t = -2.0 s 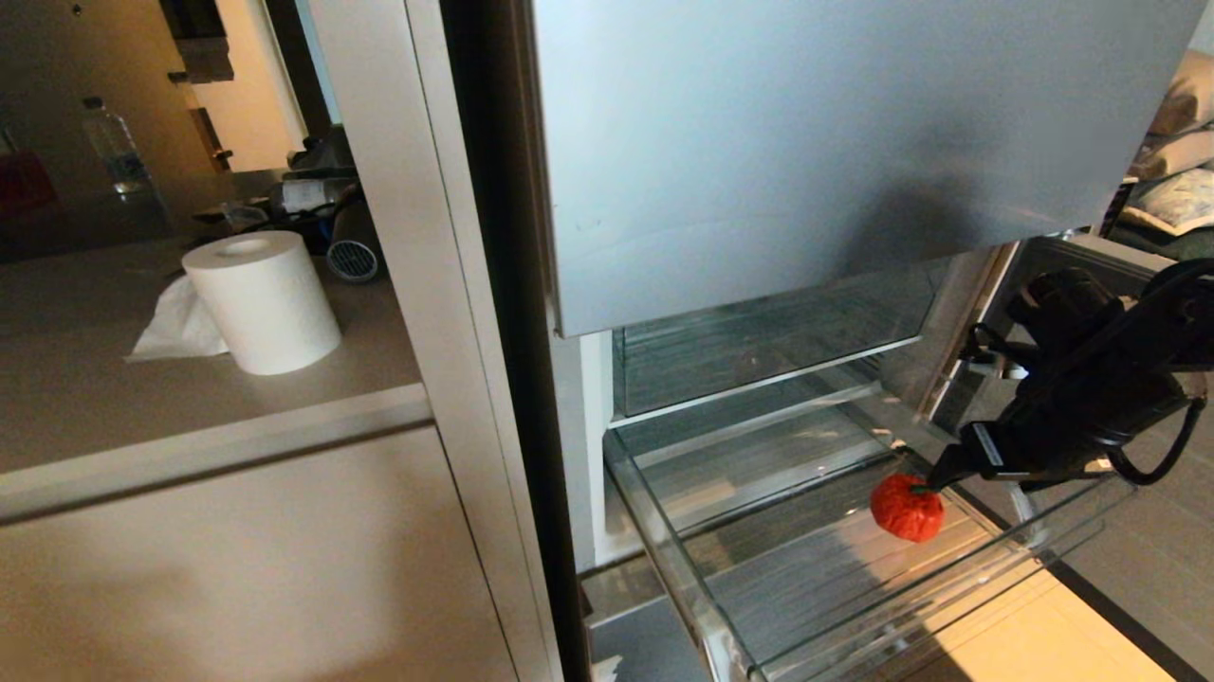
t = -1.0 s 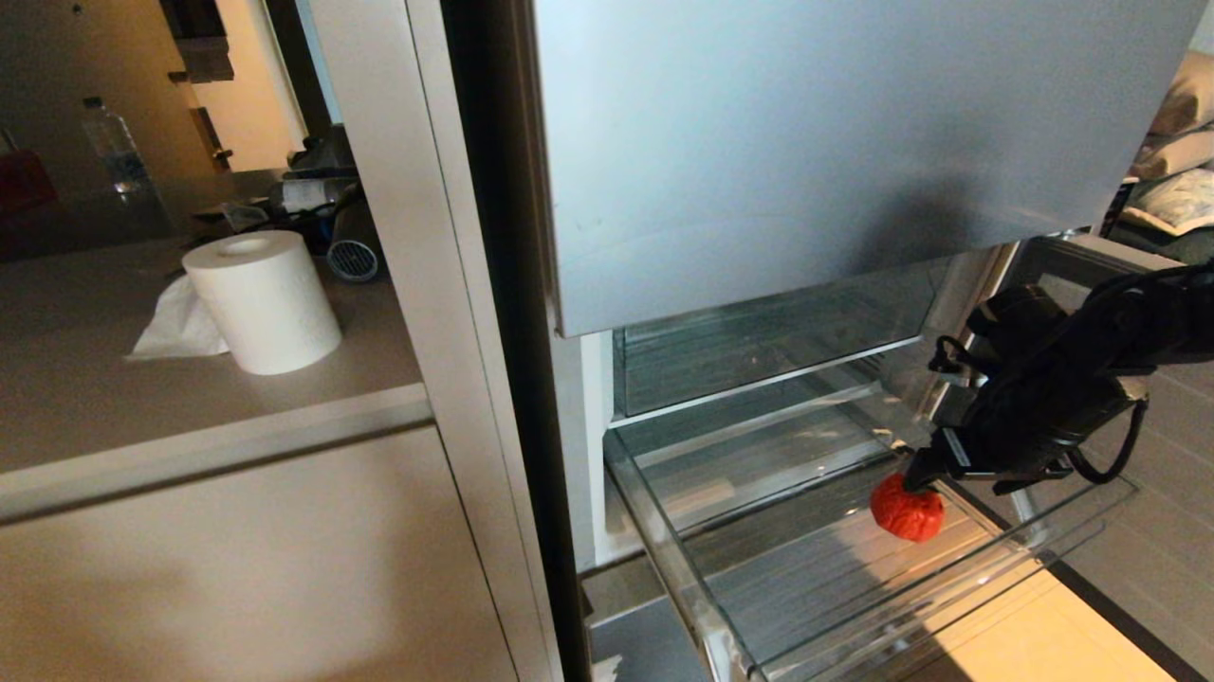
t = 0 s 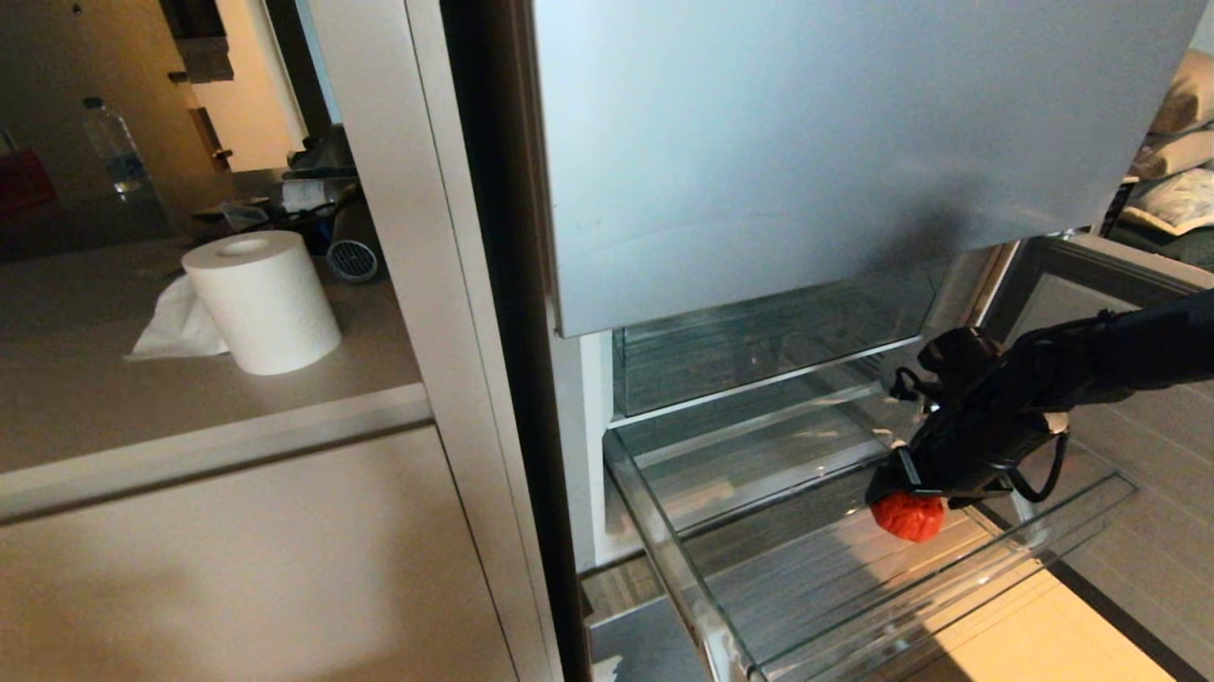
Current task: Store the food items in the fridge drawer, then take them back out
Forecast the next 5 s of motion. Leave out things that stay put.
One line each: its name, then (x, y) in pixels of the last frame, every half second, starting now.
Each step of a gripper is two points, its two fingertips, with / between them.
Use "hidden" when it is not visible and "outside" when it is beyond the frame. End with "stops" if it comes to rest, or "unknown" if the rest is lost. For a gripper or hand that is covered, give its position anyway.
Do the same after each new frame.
red tomato: (907, 508) (914, 509) (933, 491) (956, 470) (1065, 465) hidden hidden hidden hidden hidden hidden
clear plastic fridge drawer: (831, 519) (831, 519) (831, 519) (831, 519) (831, 519) (831, 519) (831, 519) (831, 519) (776, 513) (652, 511) (532, 518)
silver fridge door: (1104, 432) (1104, 432) (1104, 432) (1104, 432) (1104, 432) (1104, 432) (1104, 432) (1104, 432) (1078, 426) (995, 407) (893, 382)
right gripper: (897, 523)/(867, 494) (904, 523)/(878, 494) (909, 496)/(892, 474) (916, 468)/(911, 451) (1015, 460)/(1025, 451) outside outside outside outside outside outside

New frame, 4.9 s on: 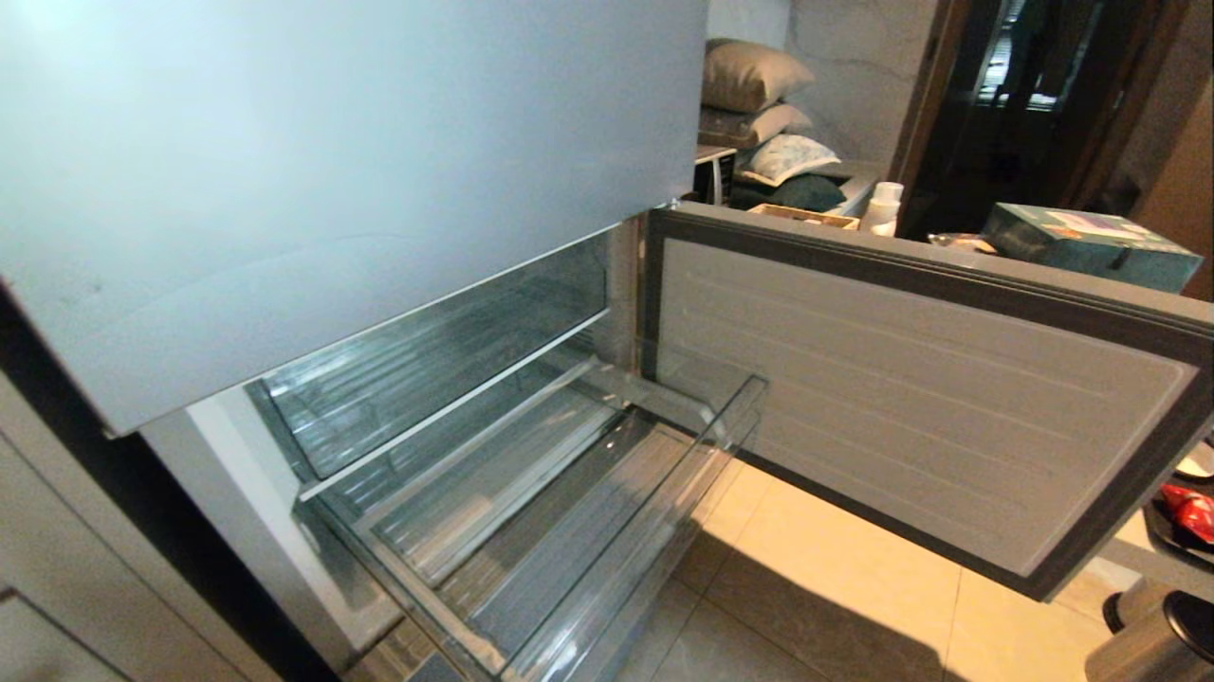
red tomato: hidden hidden hidden hidden hidden hidden hidden hidden (1200, 429) (1181, 431) (1167, 433)
clear plastic fridge drawer: (543, 515) (516, 521) stops
silver fridge door: (903, 385) (878, 379) stops
right gripper: outside outside outside outside outside outside outside outside (1170, 433)/(1193, 412) (1155, 439)/(1180, 415) (1145, 444)/(1172, 418)

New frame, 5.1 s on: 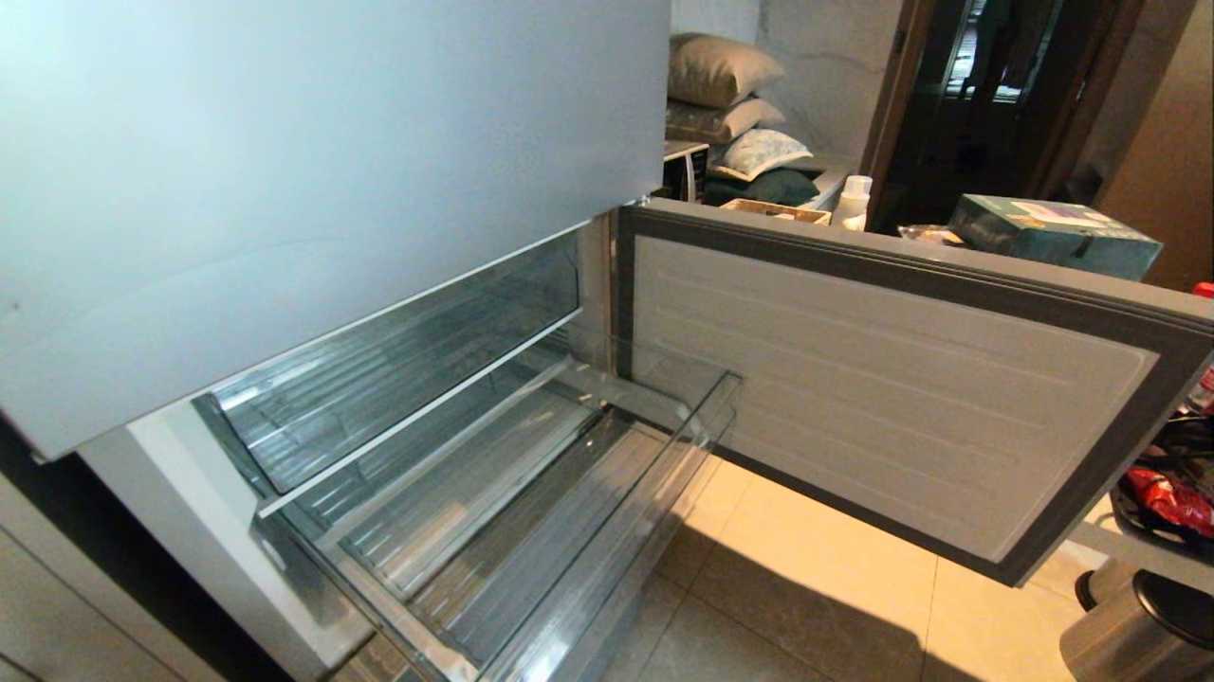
clear plastic fridge drawer: (516, 521) (516, 521) (516, 521) (516, 521) (516, 521) (516, 521) (516, 521) (577, 513) (712, 510) (788, 511) (791, 511)
silver fridge door: (878, 379) (878, 379) (878, 379) (878, 379) (878, 379) (878, 379) (878, 379) (940, 395) (1037, 419) (1081, 428) (1083, 428)

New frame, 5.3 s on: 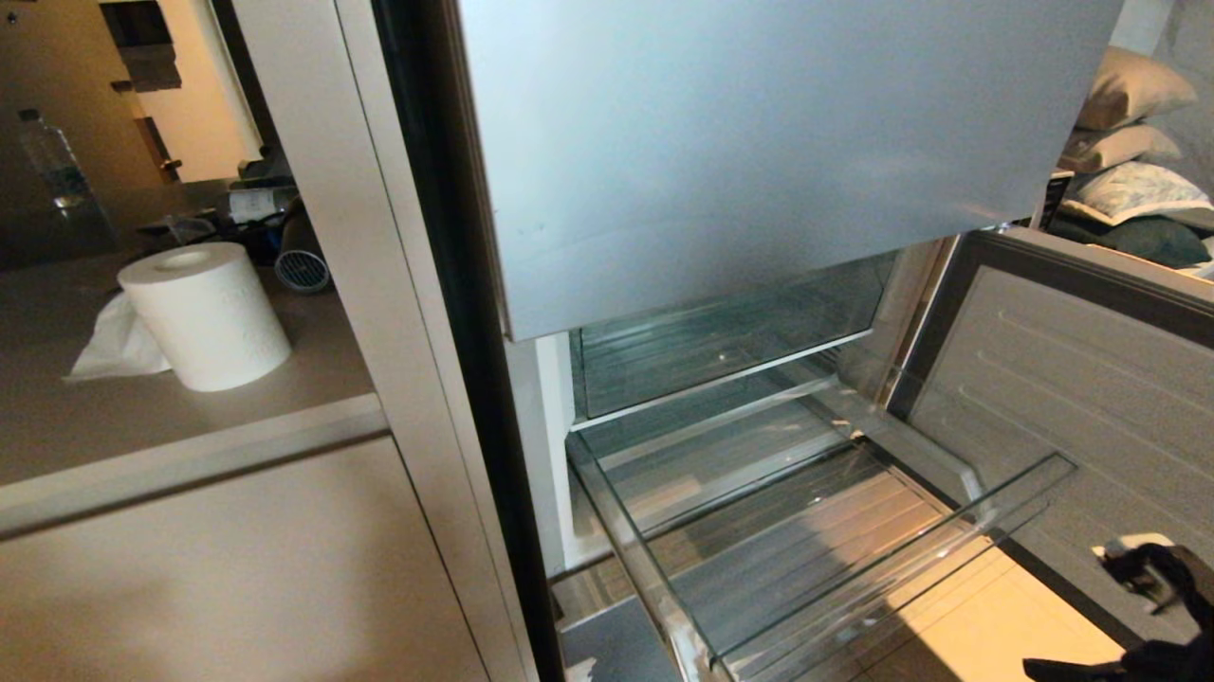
clear plastic fridge drawer: (791, 511) (770, 497) (728, 447) (711, 412) (709, 409) (709, 409) (709, 409) (709, 409) (709, 409) (707, 390) (705, 368)
right gripper: (1022, 669)/(1028, 661) (912, 562)/(916, 555) (819, 451)/(823, 445) (848, 495)/(852, 490) (975, 553)/(979, 546) (1125, 604)/(1131, 595) outside outside outside outside outside

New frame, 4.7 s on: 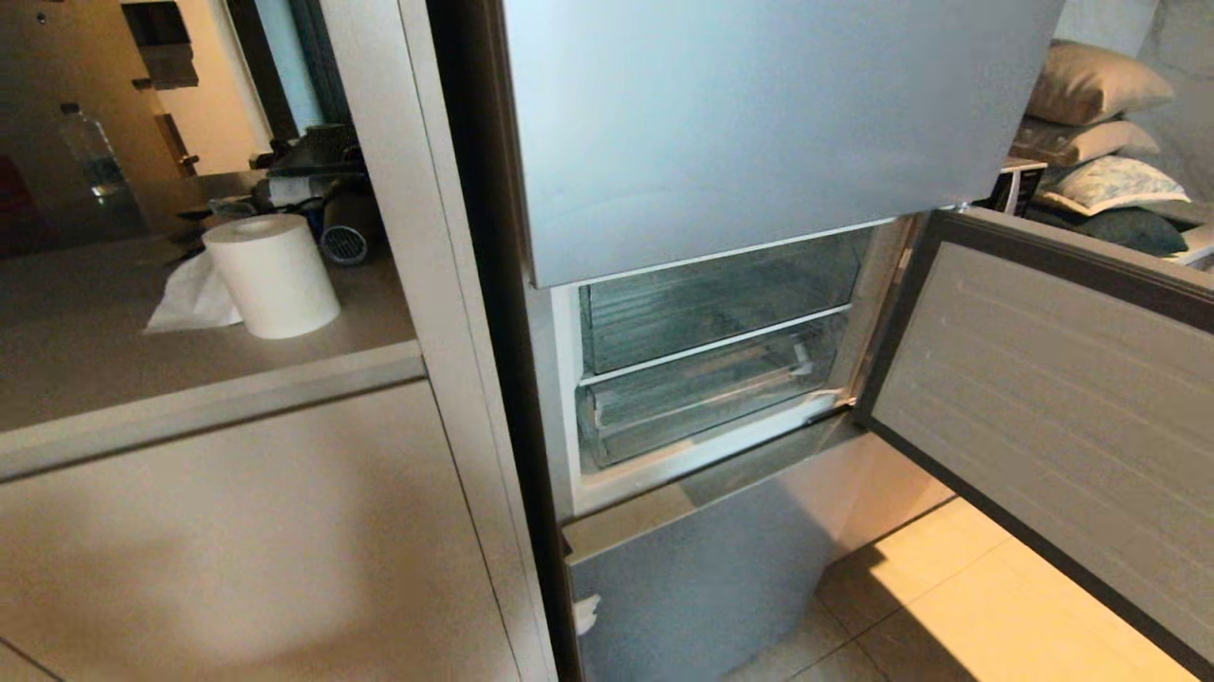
clear plastic fridge drawer: (706, 375) (704, 361) (702, 349) stops
silver fridge door: (1072, 413) (1067, 405) (1062, 398) (1062, 398) (1062, 398) (1062, 398) (1062, 398) (1062, 398) (1062, 399) (1059, 410) (1051, 426)

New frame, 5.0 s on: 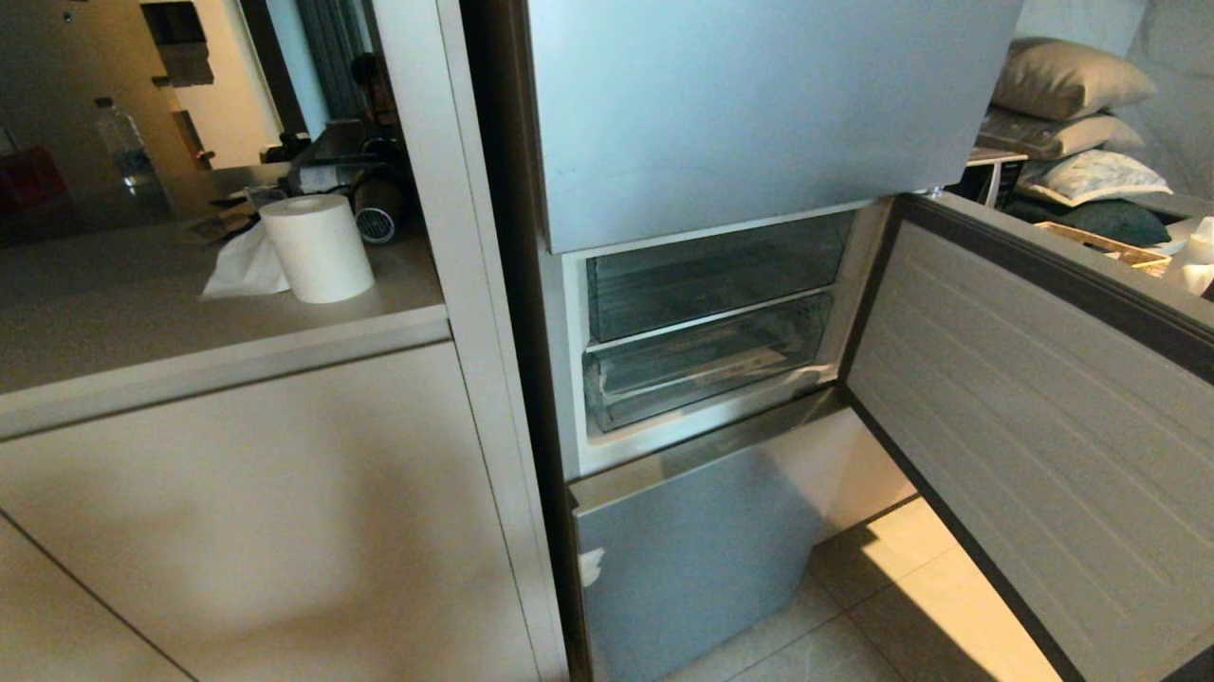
silver fridge door: (1051, 426) (1042, 442) (1015, 451) (961, 447) (855, 417) (785, 386) (744, 356) stops
right gripper: outside outside outside outside (878, 328)/(884, 324) (814, 311)/(819, 307) (741, 295)/(747, 291) (765, 309)/(771, 305) (974, 393)/(982, 386) outside outside

